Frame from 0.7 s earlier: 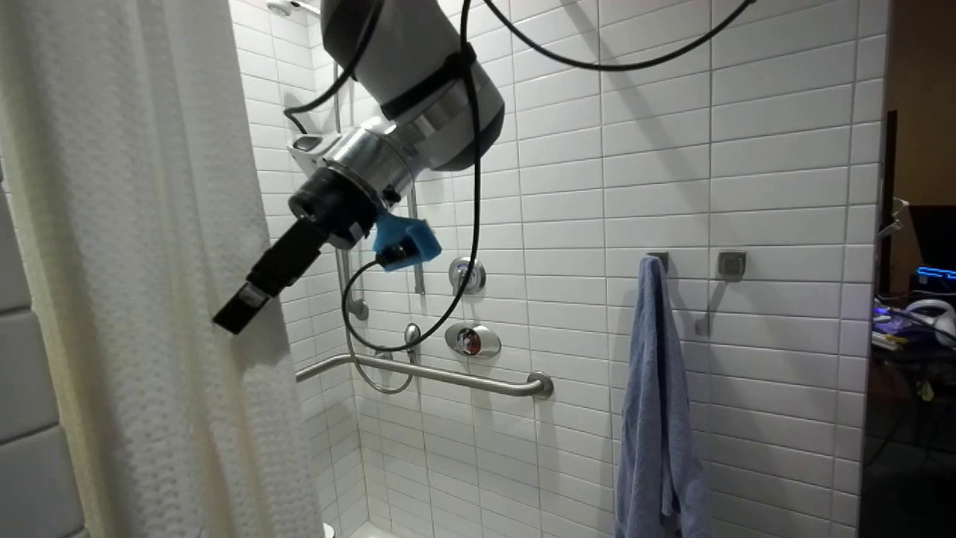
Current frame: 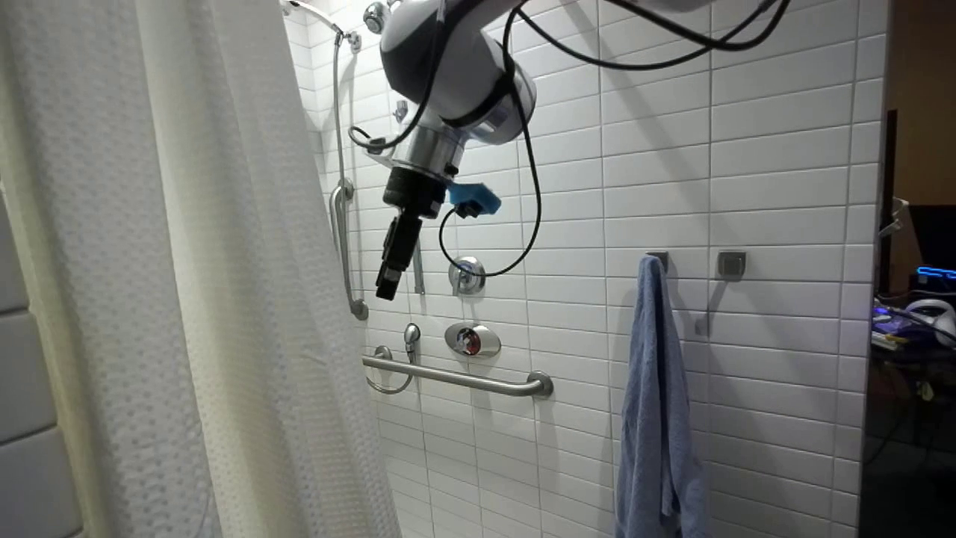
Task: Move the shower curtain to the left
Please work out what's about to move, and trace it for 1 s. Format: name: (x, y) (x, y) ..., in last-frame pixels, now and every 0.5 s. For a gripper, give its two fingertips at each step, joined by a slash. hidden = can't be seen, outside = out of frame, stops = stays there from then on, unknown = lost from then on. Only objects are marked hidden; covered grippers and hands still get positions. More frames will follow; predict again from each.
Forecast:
black robot gripper: (384, 297)/(388, 291) (442, 291)/(452, 279) (487, 281)/(506, 269)

